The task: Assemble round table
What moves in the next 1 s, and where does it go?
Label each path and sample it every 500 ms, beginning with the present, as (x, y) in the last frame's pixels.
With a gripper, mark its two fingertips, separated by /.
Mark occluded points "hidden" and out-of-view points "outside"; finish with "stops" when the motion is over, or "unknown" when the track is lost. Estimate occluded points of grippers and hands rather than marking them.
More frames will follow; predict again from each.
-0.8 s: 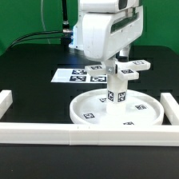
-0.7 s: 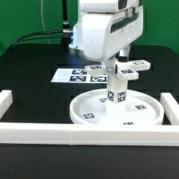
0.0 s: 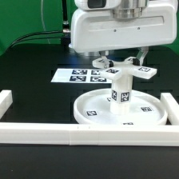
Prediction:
gripper: (113, 70)/(134, 68) (112, 69)/(134, 69) (114, 68)/(132, 71)

